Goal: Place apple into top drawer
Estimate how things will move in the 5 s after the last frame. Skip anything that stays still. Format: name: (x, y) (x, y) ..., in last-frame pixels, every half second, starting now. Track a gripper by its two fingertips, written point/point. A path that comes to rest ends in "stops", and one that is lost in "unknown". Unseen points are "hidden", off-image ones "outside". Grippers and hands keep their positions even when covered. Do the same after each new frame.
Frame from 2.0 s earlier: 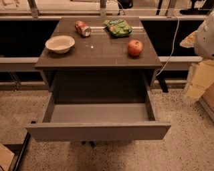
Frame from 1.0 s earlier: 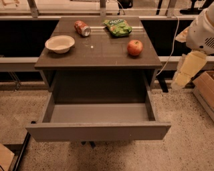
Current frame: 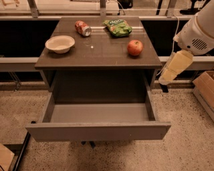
robot gripper with yellow fingers: (162, 82)/(174, 39) (153, 74)/(170, 35) (150, 69)/(170, 32) (146, 67)/(168, 33) (138, 62)/(164, 34) (131, 58)/(156, 34) (126, 56)/(148, 34) (122, 54)/(142, 34) (122, 53)/(138, 36) (124, 52)/(136, 37) (123, 49)/(134, 36)

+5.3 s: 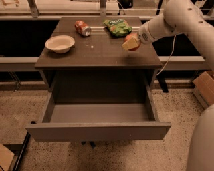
red apple: (133, 42) (121, 42) (107, 48) (96, 61) (90, 76) (90, 84) (90, 88) (89, 93) (89, 99) (93, 103) (97, 106)
robot gripper with yellow fingers: (123, 47)/(132, 35) (113, 49)/(121, 35) (100, 57)/(108, 40) (89, 72)/(95, 53) (85, 88)/(89, 68) (86, 96)/(88, 76) (85, 99)/(88, 80) (84, 104)/(87, 86) (85, 109)/(87, 92) (88, 114)/(92, 94) (92, 121)/(99, 90)

